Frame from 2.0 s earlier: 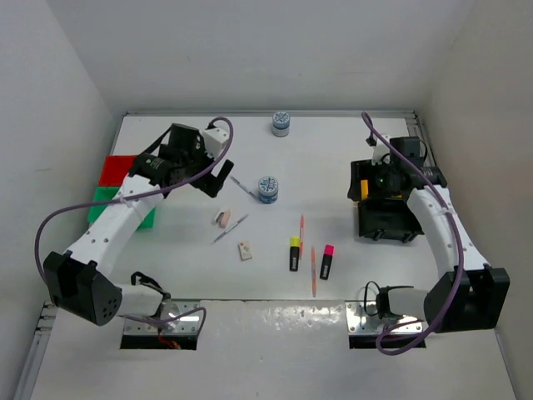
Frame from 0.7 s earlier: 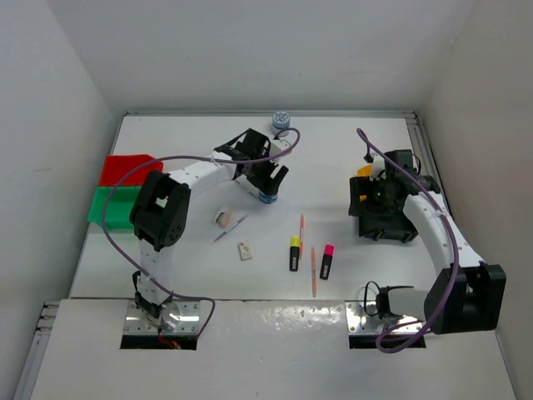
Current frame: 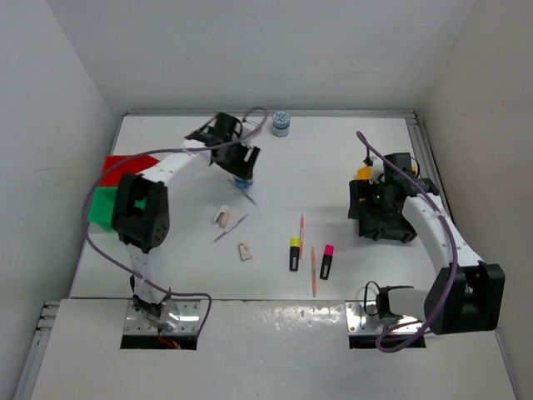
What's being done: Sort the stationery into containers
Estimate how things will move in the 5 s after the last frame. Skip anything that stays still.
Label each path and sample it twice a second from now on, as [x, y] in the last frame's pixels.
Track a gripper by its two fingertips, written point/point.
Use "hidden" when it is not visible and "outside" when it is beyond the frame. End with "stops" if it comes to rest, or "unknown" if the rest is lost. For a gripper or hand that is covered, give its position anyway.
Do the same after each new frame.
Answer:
blue patterned jar: [243, 176] [143, 155] [129, 160] [120, 166] [118, 170] [119, 171] stops
blue and white pen: [242, 192] [236, 196] [232, 198] stops
left gripper: [236, 174]/[248, 179] [135, 153]/[150, 153] [122, 156]/[136, 156] [112, 162]/[127, 162] [109, 167]/[124, 166] [109, 169]/[125, 168] [105, 168]/[126, 167] [102, 159]/[129, 157] [131, 158]/[156, 158] [145, 160]/[170, 159] [147, 162]/[172, 161]
right gripper: [351, 218]/[372, 217] [345, 219]/[367, 217] [344, 219]/[367, 217] [344, 219]/[366, 217] [343, 218]/[366, 217] [343, 219]/[366, 217] [343, 216]/[366, 214] [340, 209]/[363, 207] [307, 148]/[327, 145] [288, 142]/[304, 142] [269, 138]/[288, 138]

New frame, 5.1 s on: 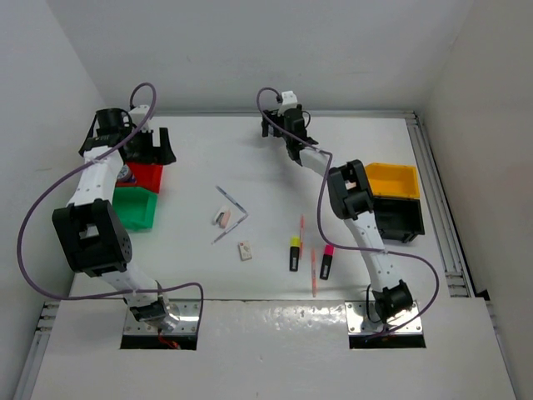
blue patterned jar: [281, 123] [277, 127] [247, 168] [237, 186] [238, 186] [238, 186] [238, 186] [238, 186] [237, 185] [233, 183] [189, 167]
left gripper: [148, 162]/[173, 162] [148, 164]/[173, 163] [153, 174]/[177, 175] [162, 184]/[186, 185] [185, 179]/[207, 183] [223, 174]/[239, 182] [228, 180]/[243, 187] [230, 182]/[245, 190] [229, 179]/[244, 187] [226, 178]/[239, 184] [181, 161]/[196, 165]
right gripper: [264, 137]/[283, 137] [273, 145]/[285, 146] [248, 181]/[259, 188] [240, 191]/[253, 201] [269, 181]/[284, 191] [330, 198]/[353, 199] [328, 200]/[352, 201] [326, 198]/[350, 198] [325, 198]/[349, 199] stops

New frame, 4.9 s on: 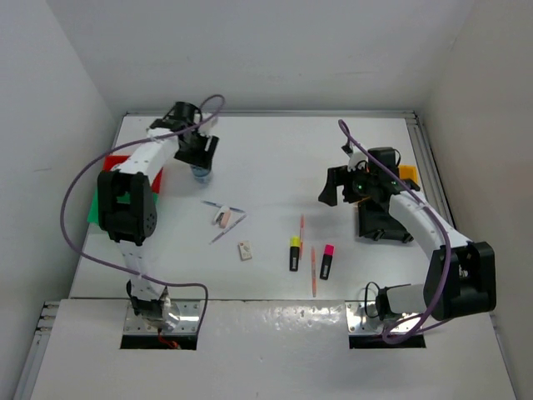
blue patterned jar: [201, 170] [159, 159] [141, 162] [139, 169] [140, 172] [141, 172] hidden [141, 172] stops
pink and white mini stapler: [222, 217] [222, 217] [222, 217] [222, 217] [222, 217] [222, 217] [222, 217] hidden [218, 212] [205, 201] [148, 192]
left gripper: [193, 164]/[207, 169] [149, 153]/[164, 154] [131, 155]/[146, 156] [130, 162]/[145, 163] [131, 168]/[147, 169] [130, 161]/[150, 164] [176, 173]/[195, 181] [209, 217]/[223, 224] [212, 215]/[224, 221] [202, 203]/[210, 207] [144, 191]/[153, 193]
right gripper: [322, 201]/[346, 202] [321, 204]/[346, 204] [320, 206]/[344, 205] [320, 207]/[344, 206] [319, 208]/[343, 207] [320, 211]/[344, 209] [332, 214]/[356, 214] [336, 224]/[361, 223] [336, 226]/[361, 225] stops

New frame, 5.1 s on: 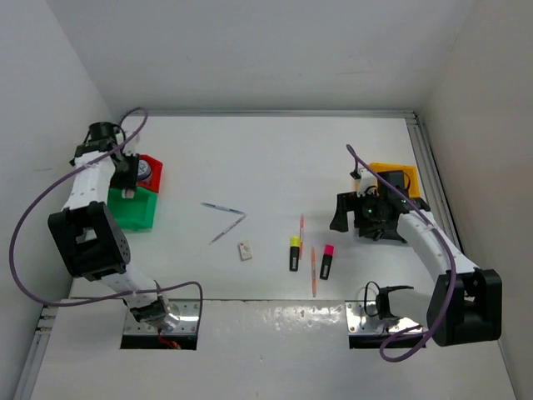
pink and white mini stapler: [128, 190] [113, 200] [115, 214] hidden [115, 215] [115, 215] [115, 215] hidden hidden [115, 215] [115, 215]
small white box: [245, 250] [245, 250] [245, 250] [245, 250] hidden hidden hidden hidden hidden [127, 190] [128, 213]
left gripper: [123, 188]/[133, 189] [106, 196]/[119, 196] [105, 196]/[128, 196] [191, 207]/[208, 211] [235, 249]/[248, 251] [242, 256]/[252, 259] [241, 256]/[250, 258] [207, 225]/[216, 227] [165, 186]/[175, 189] [124, 188]/[134, 189] [111, 190]/[130, 190]

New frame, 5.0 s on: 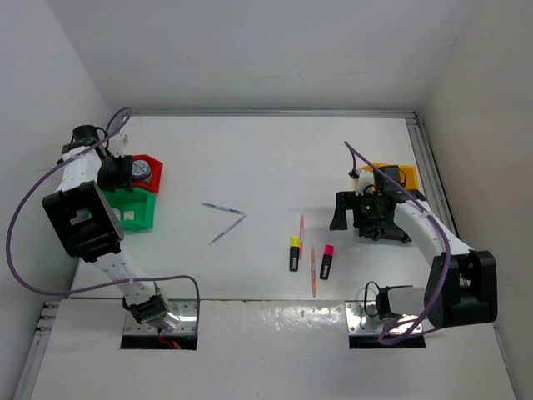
pink-capped black highlighter: [326, 262] [326, 262] [327, 262] [328, 259] [340, 232] [371, 194] [390, 216] hidden hidden hidden hidden
left gripper: [110, 190]/[130, 190] [117, 171]/[142, 173] [124, 175]/[148, 176] [125, 177]/[149, 177] [128, 179]/[153, 179] [134, 181]/[158, 182] [134, 180]/[159, 182] [131, 176]/[155, 176] stops
right gripper: [332, 229]/[356, 227] [336, 238]/[358, 236] [329, 252]/[351, 250] [324, 259]/[341, 255] [336, 234]/[346, 230] [367, 197]/[375, 192] [375, 215]/[385, 212] [330, 231]/[344, 229] [295, 245]/[311, 244] [290, 253]/[305, 252] [284, 261]/[300, 259]

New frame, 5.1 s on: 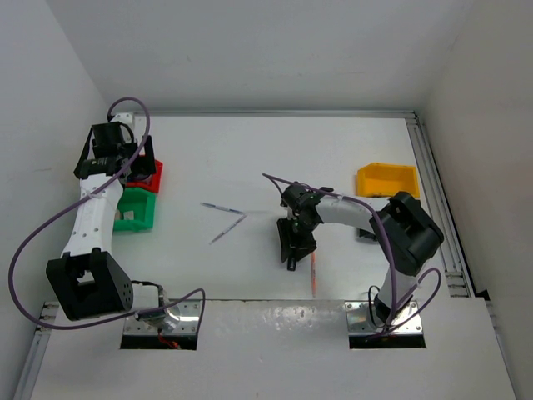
yellow-capped black highlighter: [293, 253] [292, 252] [294, 243] [320, 194] [340, 194] [346, 202] [346, 202] [346, 201] [333, 204] [323, 203] [346, 188]
left gripper: [128, 174]/[152, 173] [126, 176]/[151, 175] [125, 177]/[149, 177] [127, 177]/[151, 177] [135, 178]/[159, 178] [142, 179]/[166, 181] [146, 181]/[170, 182] stops
right gripper: [283, 262]/[299, 260] [285, 260]/[298, 259] [291, 250]/[299, 248] [319, 201]/[328, 198] [374, 197]/[383, 197] [366, 200]/[375, 202] [347, 197]/[356, 195] [344, 202]/[352, 200] [331, 208]/[339, 206] [321, 208]/[329, 205] [344, 193]/[352, 191]

